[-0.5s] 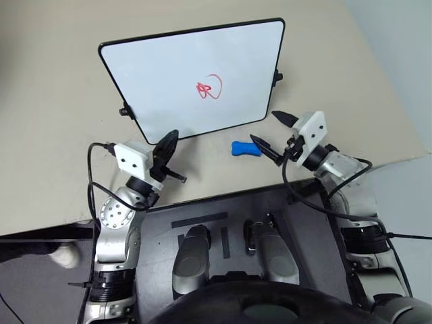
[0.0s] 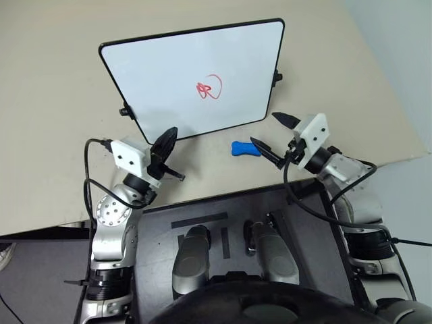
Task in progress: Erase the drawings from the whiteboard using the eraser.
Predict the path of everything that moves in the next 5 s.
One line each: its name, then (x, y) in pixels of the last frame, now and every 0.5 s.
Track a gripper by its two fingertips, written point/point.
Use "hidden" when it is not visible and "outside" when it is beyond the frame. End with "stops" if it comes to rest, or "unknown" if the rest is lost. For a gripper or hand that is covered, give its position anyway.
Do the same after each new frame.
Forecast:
blue bone-shaped eraser: (246, 148) (246, 147) (246, 146) (246, 144) (246, 143) (237, 130) (227, 114) (217, 97) (213, 88) (210, 97) (207, 83)
left gripper: (174, 127)/(177, 128) (174, 130)/(177, 132) (175, 134)/(178, 135) (175, 136)/(178, 138) (175, 133)/(178, 134) (176, 131)/(179, 132) (177, 129)/(180, 130) (178, 126)/(181, 127) (179, 124)/(182, 125) stops
right gripper: (271, 113)/(250, 137) (262, 123)/(245, 149) (253, 133)/(240, 161) (245, 140)/(236, 169) (245, 143)/(242, 147) (237, 130)/(234, 134) (226, 114)/(225, 119) (216, 97)/(215, 102) (213, 90)/(211, 95) (209, 98)/(208, 102) (206, 85)/(205, 90)

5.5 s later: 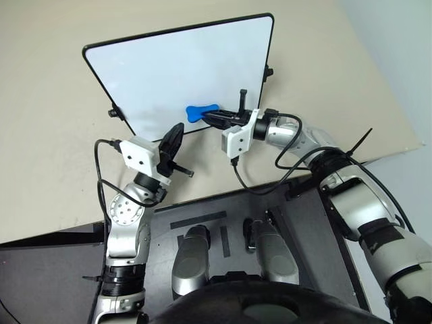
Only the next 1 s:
blue bone-shaped eraser: (203, 113) (239, 142) (249, 149)
right gripper: (202, 113)/(202, 118) (238, 142)/(237, 146) (247, 128)/(240, 157)

